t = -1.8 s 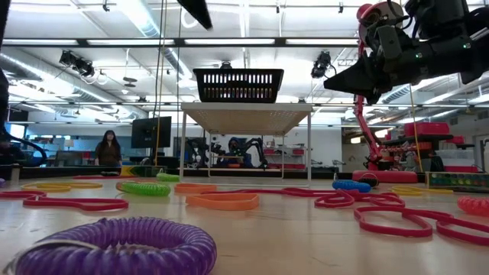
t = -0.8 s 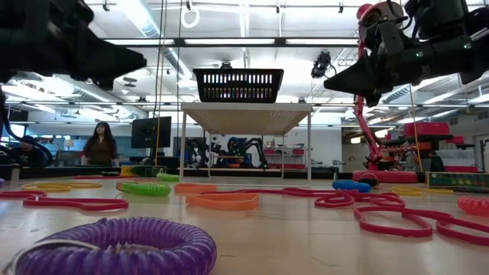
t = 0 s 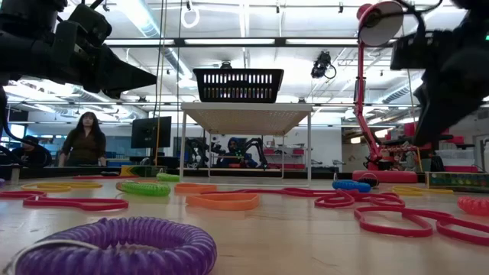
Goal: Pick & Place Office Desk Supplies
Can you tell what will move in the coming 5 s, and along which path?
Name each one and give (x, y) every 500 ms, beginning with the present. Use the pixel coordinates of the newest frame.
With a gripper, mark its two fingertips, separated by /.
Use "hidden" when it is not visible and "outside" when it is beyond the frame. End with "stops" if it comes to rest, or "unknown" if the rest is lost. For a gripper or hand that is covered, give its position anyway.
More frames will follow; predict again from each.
yellow rubber band: (420, 190) (420, 190) (419, 187) (419, 184) (367, 120) (316, 56) hidden hidden hidden hidden hidden
robot's left gripper: (156, 80)/(156, 79) (156, 80)/(156, 79) (156, 80)/(156, 79) (156, 80)/(156, 79) (156, 80)/(156, 79) (156, 80)/(156, 79) (157, 80)/(156, 79) (157, 80)/(156, 79) (156, 80)/(156, 79) (156, 80)/(156, 79) (159, 63)/(159, 63)
robot's right gripper: (416, 149)/(414, 148) (405, 174)/(402, 171) (405, 193)/(400, 190) (401, 180)/(401, 180) (381, 92)/(381, 92) (313, 48)/(313, 48) (269, 73)/(269, 73) (250, 99)/(250, 99) (246, 92)/(251, 90) (268, 70)/(268, 70) (312, 78)/(312, 78)

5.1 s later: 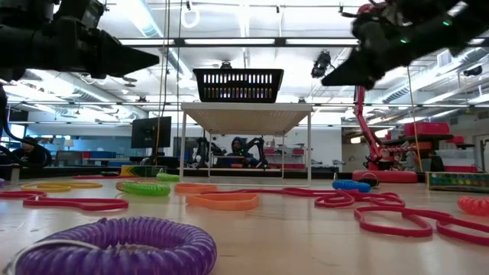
light green coil band: (169, 177) (169, 177) (169, 177) (169, 177) (169, 177) (169, 177) (160, 176) (149, 174) (172, 109) (192, 60) hidden
robot's left gripper: (159, 59)/(159, 59) (158, 54)/(158, 53) (169, 70)/(169, 70) (126, 117)/(126, 117) (144, 142)/(150, 141) (154, 167)/(163, 167) (159, 179)/(166, 181) (148, 176)/(149, 176) (169, 108)/(170, 108) (208, 61)/(209, 60) (242, 89)/(243, 89)
robot's right gripper: (322, 82)/(322, 82) (349, 87)/(349, 87) (364, 97)/(364, 97) stops

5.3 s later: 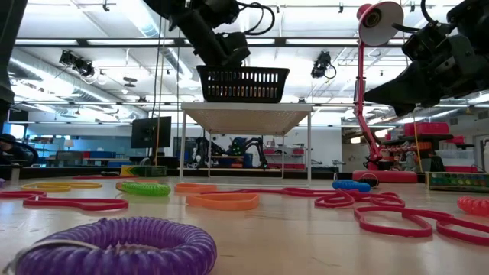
Crayola crayon box: (461, 182) (461, 182) (461, 182) (461, 182) (461, 182) (461, 182) (460, 182) (454, 176) (446, 167) (435, 150) (427, 151)
robot's left gripper: (242, 97)/(244, 97) (220, 78)/(223, 78) (192, 72)/(192, 71) (169, 75)/(168, 73) (165, 80)/(164, 79) stops
robot's right gripper: (364, 97)/(364, 97) (364, 97)/(364, 97) (364, 97)/(364, 97) (360, 72)/(360, 72) (378, 107)/(378, 107) (452, 154)/(452, 152) (463, 187)/(462, 180) (460, 190)/(459, 187) (443, 149)/(443, 149) (431, 113)/(431, 113) (421, 112)/(421, 112)

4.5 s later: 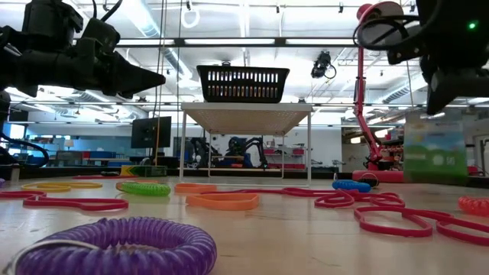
Crayola crayon box: (435, 150) (427, 151) (414, 153) (407, 154) (407, 154) (408, 154) (408, 154) (408, 153) (409, 149) (411, 144) (405, 146)
robot's right gripper: (431, 113)/(431, 113) (421, 112)/(421, 112) (406, 117)/(406, 116) (409, 115)/(408, 115) (410, 119)/(401, 110) (405, 128)/(397, 119) (399, 136)/(390, 131) (407, 134)/(396, 131) (396, 93)/(381, 89) (417, 115)/(399, 110) (410, 119)/(394, 115)

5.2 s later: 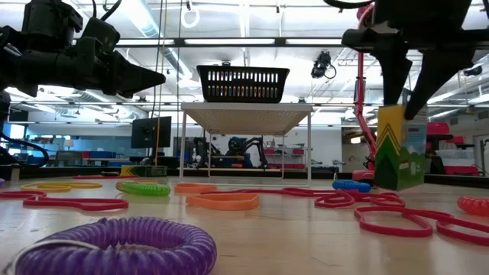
Crayola crayon box: (400, 146) (390, 149) (386, 150) (387, 150) (387, 150) (389, 150) (390, 150) (397, 151) (404, 153) (391, 152) (397, 152)
robot's right gripper: (405, 120)/(387, 116) (400, 120)/(375, 113) (373, 85)/(362, 82) (391, 78)/(416, 89) (368, 95)/(410, 102) (380, 109)/(421, 112) (391, 113)/(423, 116) (403, 116)/(409, 116) (406, 117)/(408, 117) (383, 117)/(387, 118) (387, 117)/(406, 119)

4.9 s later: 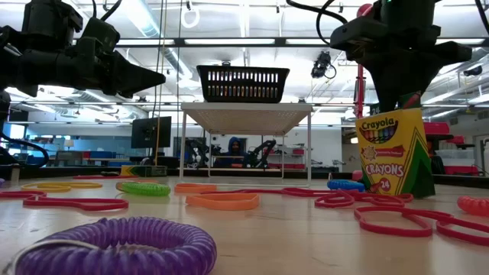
Crayola crayon box: (395, 152) (404, 152) (405, 152) (393, 142) (357, 63) (300, 0) (280, 24) (274, 48) (272, 57) (274, 60) (277, 67)
robot's right gripper: (388, 117)/(404, 119) (387, 95)/(414, 98) (378, 119)/(408, 125) (385, 142)/(405, 148) (360, 49)/(376, 58) outside (276, 18)/(286, 26) (268, 49)/(279, 54) (263, 55)/(275, 60) (265, 56)/(276, 61) (270, 62)/(282, 66)

